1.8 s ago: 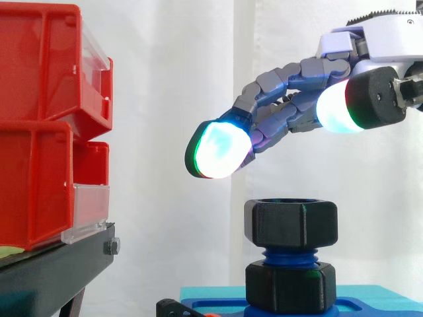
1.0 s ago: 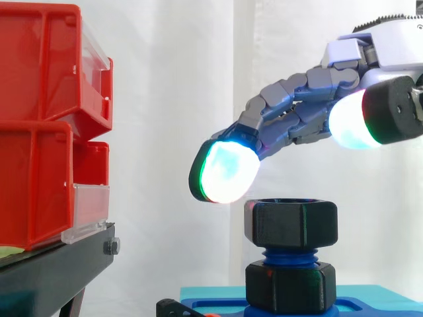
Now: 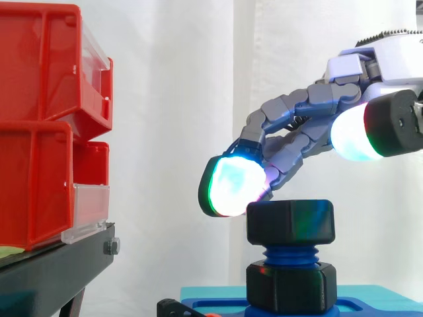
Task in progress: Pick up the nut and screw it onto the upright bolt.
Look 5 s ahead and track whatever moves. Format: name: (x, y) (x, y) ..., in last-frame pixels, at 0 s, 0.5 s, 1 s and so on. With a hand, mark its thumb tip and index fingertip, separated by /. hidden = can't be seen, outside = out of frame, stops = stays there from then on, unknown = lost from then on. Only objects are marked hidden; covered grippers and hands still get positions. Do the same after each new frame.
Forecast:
robot hand with glowing fingertips: (334, 136)/(230, 212) (328, 141)/(266, 223) (322, 142)/(293, 216) (316, 107)/(279, 190) (315, 83)/(228, 164) (322, 110)/(218, 182) (325, 125)/(240, 196) (327, 137)/(271, 209) (328, 149)/(301, 223) (324, 125)/(277, 201) (318, 92)/(238, 171)

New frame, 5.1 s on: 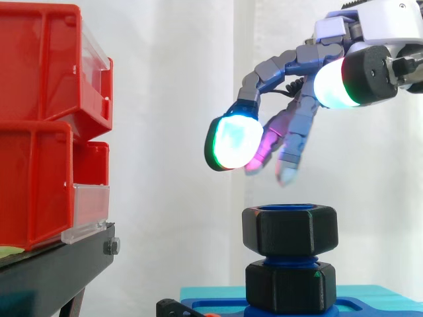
robot hand with glowing fingertips: (317, 86)/(231, 165) (325, 105)/(231, 182) (333, 124)/(231, 199) (336, 133)/(246, 206) (334, 135)/(271, 206) (333, 137)/(295, 207) (329, 120)/(276, 188) (322, 90)/(227, 156) (326, 102)/(222, 179) (331, 110)/(230, 202) (338, 108)/(235, 211)

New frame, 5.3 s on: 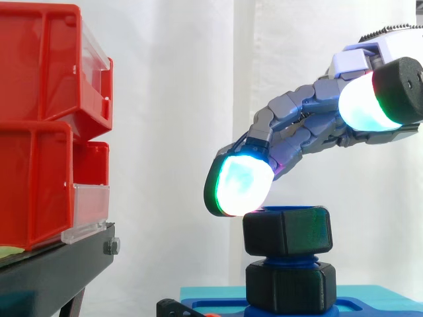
robot hand with glowing fingertips: (342, 106)/(235, 212) (335, 107)/(239, 211) (333, 123)/(252, 222) (333, 122)/(254, 221) (336, 69)/(232, 178) (339, 103)/(235, 204) (345, 114)/(238, 212) (346, 118)/(246, 217) (342, 131)/(277, 220) (334, 160)/(325, 218) (325, 94)/(243, 173)

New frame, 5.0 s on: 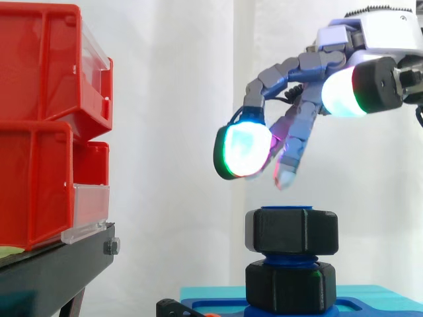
robot hand with glowing fingertips: (325, 94)/(243, 173) (340, 111)/(222, 182) (341, 135)/(220, 208) (341, 145)/(225, 221) (339, 146)/(242, 226) (336, 151)/(288, 223) (325, 112)/(272, 189) (311, 94)/(211, 176) (316, 135)/(207, 212) (331, 172)/(221, 247) (329, 167)/(234, 246)

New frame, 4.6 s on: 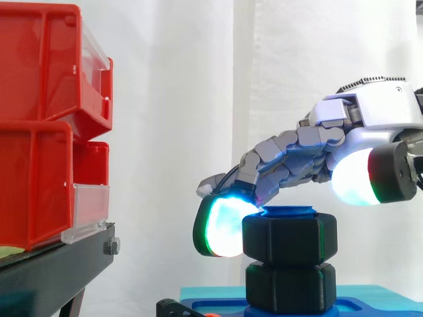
robot hand with glowing fingertips: (334, 179)/(224, 254) (328, 164)/(236, 244) (322, 148)/(248, 235) (320, 138)/(251, 230) (327, 134)/(239, 231) (331, 132)/(233, 233) (328, 131)/(260, 232) (319, 107)/(271, 213) (313, 78)/(241, 190) (320, 89)/(211, 193) (326, 107)/(207, 201)

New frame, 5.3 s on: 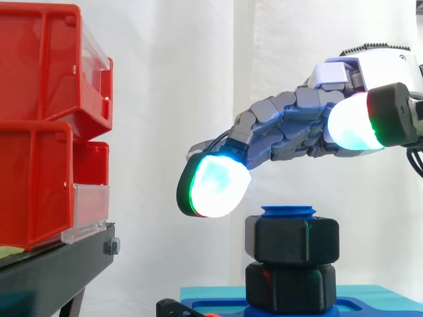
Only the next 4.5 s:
robot hand with glowing fingertips: (331, 125)/(210, 213) (332, 129)/(217, 220) (331, 136)/(231, 228) (329, 137)/(254, 233) (321, 110)/(293, 225) (312, 60)/(246, 199) (319, 68)/(232, 204) (321, 75)/(218, 203) (323, 81)/(210, 203) (340, 107)/(218, 233)

